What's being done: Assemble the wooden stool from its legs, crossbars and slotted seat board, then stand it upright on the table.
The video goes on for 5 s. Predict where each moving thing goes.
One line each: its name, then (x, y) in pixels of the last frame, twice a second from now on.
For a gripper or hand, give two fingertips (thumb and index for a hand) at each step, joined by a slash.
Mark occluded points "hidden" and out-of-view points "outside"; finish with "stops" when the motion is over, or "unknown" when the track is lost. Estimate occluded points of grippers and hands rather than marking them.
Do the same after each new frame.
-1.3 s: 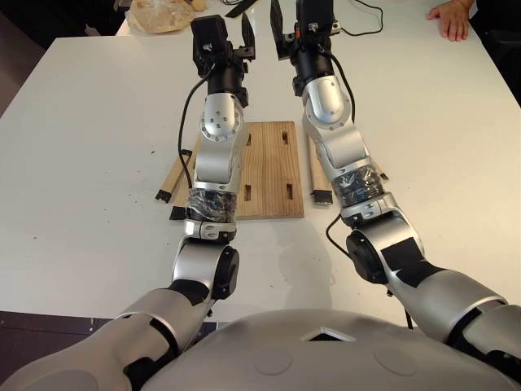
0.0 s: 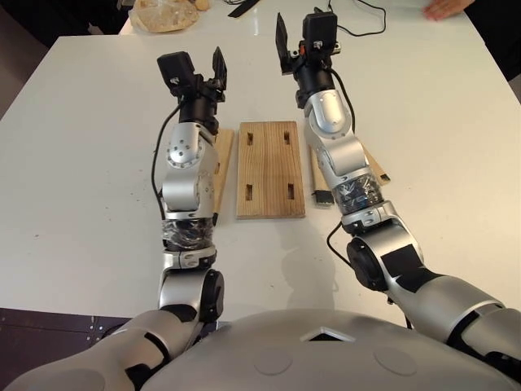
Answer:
short wooden crossbar with black ends: hidden hidden hidden (174, 175) (174, 175) (161, 130) (142, 70) hidden (282, 31) (297, 36) (308, 46)
left gripper: (179, 54)/(218, 46) (171, 92)/(204, 89) (162, 130)/(191, 132) (154, 169)/(177, 175) (157, 182)/(175, 190) (149, 150)/(164, 155) (143, 80)/(158, 81) (191, 0)/(212, 0) (250, 47)/(264, 57) (269, 66)/(282, 79) (269, 96)/(282, 110)
right gripper: (278, 12)/(317, 7) (281, 23)/(319, 20) (283, 33)/(320, 32) (285, 44)/(321, 44) (281, 41)/(317, 41) (283, 28)/(319, 29) (295, 10)/(332, 12) (320, 0)/(354, 0) (317, 0)/(343, 0) (321, 0)/(342, 0) (323, 2)/(338, 0)
human hand: (424, 9)/(425, 16) (427, 6)/(425, 12) (430, 3)/(425, 7) (432, 0)/(425, 2) (433, 0)/(424, 1) outside outside outside outside outside outside

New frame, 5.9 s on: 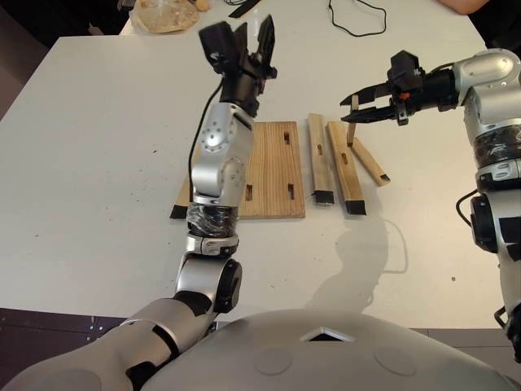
short wooden crossbar with black ends: (353, 123) (347, 137) (348, 141) (348, 141) (350, 141) (351, 143) (352, 146) (354, 146) (362, 146) stops
left gripper: (246, 22)/(270, 14) (265, 29)/(291, 29) (265, 31)/(291, 32) (267, 34)/(293, 35) (265, 35)/(290, 35) (265, 35)/(290, 35) (265, 36)/(291, 36) (265, 37)/(290, 38) (260, 39)/(284, 41) (254, 41)/(279, 42) (250, 44)/(275, 44)
right gripper: (340, 119)/(339, 104) (337, 134)/(335, 119) (338, 137)/(337, 124) (339, 137)/(337, 124) (340, 138)/(338, 124) (340, 140)/(338, 126) (340, 143)/(338, 128) (345, 140)/(345, 126) (356, 139)/(357, 125) (357, 138)/(361, 124) (355, 147)/(361, 129)

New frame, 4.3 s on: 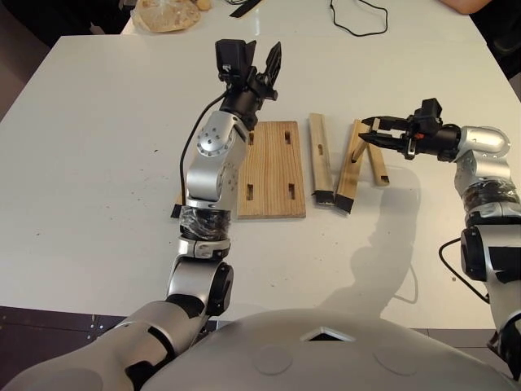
short wooden crossbar with black ends: (365, 142) (364, 142) (364, 143) (364, 143) (364, 143) (364, 143) (364, 143) (360, 142) (358, 138) (356, 134) (355, 129)
slotted wooden leg with black tip: (353, 166) (353, 168) (353, 169) (353, 169) (353, 169) (353, 169) (353, 169) (350, 169) (348, 165) (346, 160) (344, 155)
left gripper: (256, 40)/(280, 42) (252, 43)/(277, 44) (248, 46)/(273, 46) (246, 48)/(272, 47) (246, 49)/(271, 49) (246, 51)/(272, 50) (246, 49)/(271, 47) (227, 45)/(253, 41) (236, 42)/(262, 38) (254, 39)/(280, 35) (271, 37)/(298, 33)
right gripper: (358, 135)/(361, 121) (356, 143)/(361, 127) (354, 152)/(361, 132) (344, 138)/(353, 117) (329, 109)/(340, 87) (324, 102)/(337, 83) (328, 69)/(344, 47) (330, 172)/(341, 151) (332, 193)/(347, 176) (334, 184)/(355, 173) (336, 175)/(363, 169)

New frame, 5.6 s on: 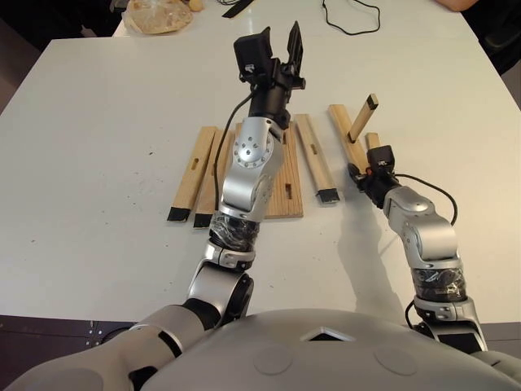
short wooden crossbar with black ends: (362, 119) (361, 85) (359, 52) (355, 38) (348, 53) (301, 77) (270, 105) (267, 134) (268, 148) (272, 150) (272, 153)
slotted wooden leg with black tip: (353, 149) (325, 117) (297, 85) (278, 73) (272, 92) (233, 102) (209, 117) (209, 139) (212, 148) stops
left gripper: (269, 26)/(296, 20) (264, 31)/(292, 27) (258, 36)/(288, 33) (257, 46)/(288, 43) (264, 63)/(293, 60) (244, 73)/(261, 83) (230, 90)/(239, 110) (231, 116)/(237, 138) (235, 127)/(240, 151) (240, 130)/(245, 153) (240, 133)/(243, 158)
right gripper: (348, 164)/(369, 160) (345, 155)/(361, 144) (341, 146)/(352, 129) (336, 144)/(344, 124) (330, 155)/(336, 136) (326, 153)/(333, 135) (326, 148)/(334, 132) (327, 147)/(336, 131) (329, 144)/(338, 129) stops

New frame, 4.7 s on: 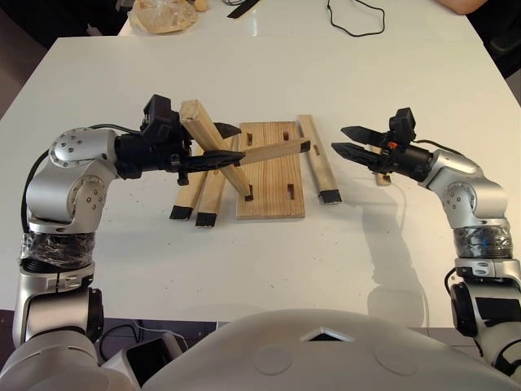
short wooden crossbar with black ends: (274, 151) (270, 154) (272, 164) (267, 155) (275, 160) (281, 163) stops
slotted wooden leg with black tip: (195, 172) (195, 172) (195, 172) (194, 173) (192, 172) (191, 172) (191, 172) (191, 172) (191, 172) (189, 173) (176, 165)
slotted wooden leg with black tip: (216, 151) (212, 152) (216, 158) (212, 152) (223, 157) (230, 162) (231, 167) (230, 173) stops
left gripper: (242, 131)/(246, 155) (239, 134)/(242, 160) (245, 143)/(247, 170) (238, 134)/(241, 159) (249, 142)/(251, 167) (255, 152)/(256, 177) (233, 160)/(238, 186) (192, 163)/(210, 179) (175, 180)/(203, 178) (177, 194)/(201, 193) (165, 183)/(187, 181)
right gripper: (331, 145)/(340, 129) (331, 145)/(340, 129) (331, 147)/(340, 132) (329, 150)/(339, 135) (323, 154)/(334, 139) (318, 158)/(330, 144) (322, 158)/(336, 148) (338, 147)/(355, 140) (349, 134)/(366, 127) (348, 136)/(365, 130) (380, 103)/(399, 103)

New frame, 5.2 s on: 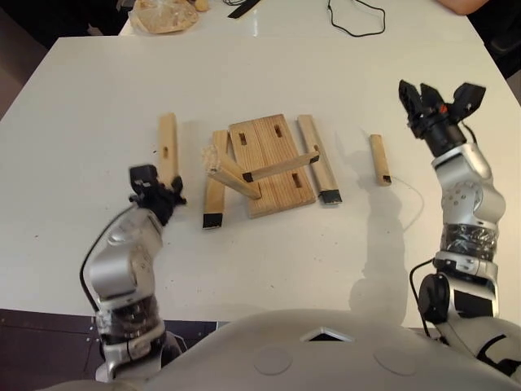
short wooden crossbar with black ends: (281, 167) (281, 167) (281, 167) (281, 167) (281, 167) (279, 168) (270, 171) (259, 175) (252, 178) (253, 175) (258, 170)
slotted wooden leg with black tip: (168, 160) hidden (267, 34) (270, 40) (276, 48) (287, 65) (319, 112) (336, 143) (330, 149) (326, 150) (327, 140)
slotted wooden seat board: (271, 165) (271, 165) (271, 165) (271, 165) (271, 165) (270, 166) (267, 168) (262, 170) (259, 171) (259, 170) (261, 166)
slotted wooden leg with black tip: (230, 173) (230, 173) (230, 173) (230, 173) (230, 173) (228, 173) (218, 174) (205, 175) (196, 175) (199, 173) (204, 169)
left gripper: (156, 178)/(178, 175) (122, 0)/(159, 0) (199, 42)/(225, 72) (232, 63)/(254, 107) (237, 70)/(258, 119) (231, 74)/(252, 121) (183, 68)/(207, 88) (143, 70)/(167, 68) (129, 79)/(149, 68) (133, 81)/(153, 70) (137, 86)/(157, 76)
right gripper: (401, 80)/(422, 83) (338, 0)/(366, 0) (319, 16)/(333, 0) (307, 20)/(317, 0) (299, 15)/(313, 0) (295, 26)/(311, 14) (310, 103)/(319, 86) (315, 152)/(318, 131) (308, 159)/(309, 137) (307, 159)/(307, 137) (308, 150)/(308, 128)

